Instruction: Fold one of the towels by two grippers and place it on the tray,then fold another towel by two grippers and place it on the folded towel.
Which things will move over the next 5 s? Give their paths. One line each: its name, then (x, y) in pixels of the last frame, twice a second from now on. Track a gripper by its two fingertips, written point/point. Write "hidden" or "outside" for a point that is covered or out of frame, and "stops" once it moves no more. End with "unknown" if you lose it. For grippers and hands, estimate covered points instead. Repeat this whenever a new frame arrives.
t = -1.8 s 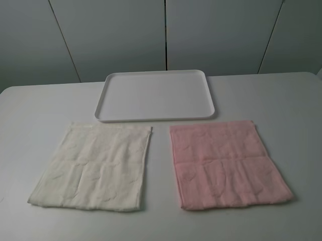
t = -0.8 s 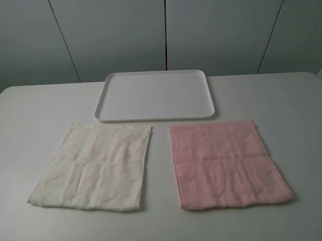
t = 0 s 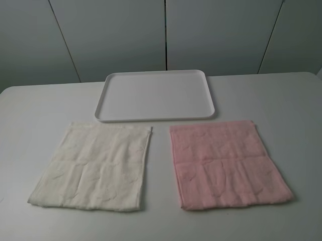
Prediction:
left gripper: outside outside outside outside outside outside (49, 93)/(51, 86) (62, 134)/(74, 130) (14, 169)/(42, 166) (10, 192)/(36, 189) (6, 215)/(31, 211)
right gripper: outside outside outside outside outside outside (284, 79)/(281, 70) (249, 128)/(236, 122) (230, 169)/(202, 165) (209, 194)/(186, 189) (188, 219)/(170, 212)

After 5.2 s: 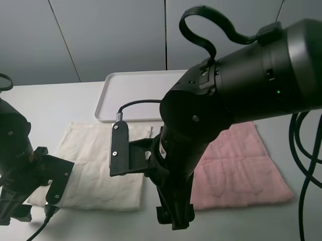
left gripper: (5, 224)/(29, 220) (5, 224)/(29, 220) (5, 224)/(29, 220) (6, 224)/(29, 219) (6, 224)/(29, 219) (6, 224)/(29, 219) (6, 224)/(29, 219) (6, 223)/(29, 219) (6, 223)/(29, 219) (17, 216)/(33, 213) (34, 202)/(39, 202)
right gripper: (180, 228)/(164, 222) (164, 234)/(149, 229) (149, 240)/(135, 236) (138, 240)/(128, 240) (134, 240)/(127, 235) (132, 239)/(126, 230) (129, 237)/(125, 225) (127, 235)/(124, 220) (125, 217)/(125, 212) (125, 212)/(125, 209) (125, 211)/(125, 208)

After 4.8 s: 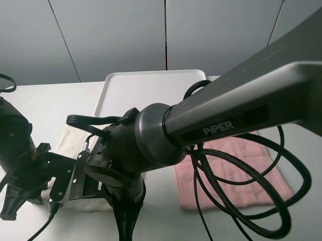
cream towel: (95, 170) (94, 170) (94, 166) (98, 158) (103, 152) (106, 146) (107, 140) (108, 144) (112, 143) (114, 146) (114, 146)
left gripper: (34, 203)/(39, 202) (34, 202)/(38, 201) (35, 194)/(39, 193) (44, 179)/(48, 176) (56, 163)/(60, 159) (61, 151)/(64, 147) (62, 142)/(64, 138) (70, 143)/(71, 138) (72, 138)/(72, 134) (75, 137)/(63, 140) (75, 143)/(50, 144)
right gripper: (125, 212)/(125, 209) (124, 209)/(125, 206) (124, 196)/(125, 193) (125, 173)/(126, 170) (125, 151)/(126, 148) (123, 134)/(125, 131) (123, 126)/(125, 123) (124, 129)/(126, 126) (131, 125)/(132, 121) (137, 136)/(130, 121) (142, 142)/(147, 123)

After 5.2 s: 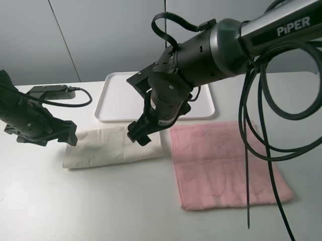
left gripper: (74, 145)/(44, 145) (76, 151)/(46, 153) (70, 155)/(39, 156) (71, 155)/(40, 157) stops
right gripper: (144, 144)/(154, 124) (144, 151)/(159, 128) (136, 145)/(164, 119) (137, 145)/(167, 121) (138, 145)/(170, 123) (140, 145)/(171, 126) (142, 145)/(172, 129) (141, 145)/(170, 131) (138, 144)/(164, 134) (140, 141)/(164, 131) (141, 142)/(164, 131)

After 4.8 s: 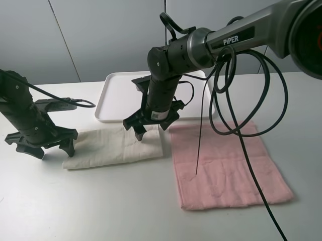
cream towel: (114, 146) (114, 146) (114, 146) (113, 147) (107, 146) (100, 146) (94, 149) (92, 149) (91, 149) (90, 149) (88, 148)
left gripper: (71, 156)/(41, 158) (71, 156)/(41, 158) (71, 156)/(41, 158) (71, 156)/(41, 158) (71, 156)/(41, 158) (71, 156)/(41, 158) (71, 156)/(41, 159) (71, 156)/(41, 159) (71, 156)/(42, 159) (71, 155)/(45, 159) (67, 150)/(38, 152)
right gripper: (140, 141)/(164, 130) (142, 143)/(164, 133) (144, 144)/(159, 137) (144, 142)/(149, 139) (130, 137)/(135, 133) (114, 135)/(119, 132) (100, 144)/(104, 140) (93, 142)/(97, 139) (87, 138)/(91, 136) stops

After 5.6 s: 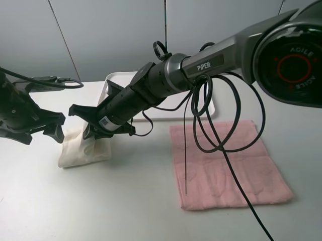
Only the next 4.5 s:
cream towel: (85, 148) (75, 146) (73, 146) (72, 146) (72, 146) (72, 147) (72, 148) (71, 144) (91, 107) (137, 83)
left gripper: (61, 143)/(28, 144) (53, 141)/(19, 141) (49, 142)/(14, 141) (48, 144)/(13, 142) (48, 145)/(13, 143) (48, 146)/(13, 144) stops
right gripper: (84, 139)/(88, 137) (62, 127)/(76, 134) (71, 127)/(91, 133) (80, 128)/(103, 132) (82, 131)/(106, 134) (82, 138)/(102, 138) (83, 143)/(89, 141) (80, 137)/(85, 135) (96, 99)/(101, 97) (142, 75)/(147, 73)

